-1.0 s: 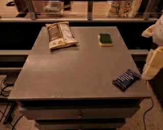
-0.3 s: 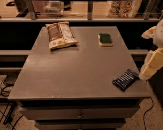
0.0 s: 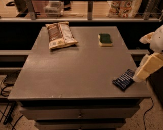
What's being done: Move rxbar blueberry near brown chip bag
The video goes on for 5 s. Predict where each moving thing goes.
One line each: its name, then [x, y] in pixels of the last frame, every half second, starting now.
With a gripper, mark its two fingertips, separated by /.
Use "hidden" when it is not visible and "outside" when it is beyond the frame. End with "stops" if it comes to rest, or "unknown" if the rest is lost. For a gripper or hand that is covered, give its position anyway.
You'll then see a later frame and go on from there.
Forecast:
dark blue rxbar: [127, 80] [127, 80] [127, 80] [127, 80] [127, 80] [126, 79] [126, 78] [125, 74] [123, 63] [120, 45] [121, 31]
robot gripper: [136, 79]/[140, 41] [129, 82]/[138, 47] [124, 87]/[134, 54] [122, 90]/[133, 60] [121, 92]/[132, 65] [121, 91]/[130, 70] [121, 88]/[127, 73] [121, 84]/[126, 68] [119, 73]/[123, 57] [116, 56]/[120, 39] [116, 43]/[120, 25]

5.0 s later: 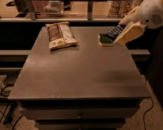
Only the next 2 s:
dark blue rxbar: [121, 31] [104, 31] [88, 32] [74, 33] [65, 36]
robot gripper: [116, 43]/[120, 25] [101, 43]/[104, 25] [85, 42]/[89, 26] [71, 42]/[76, 28] [64, 43]/[68, 31]

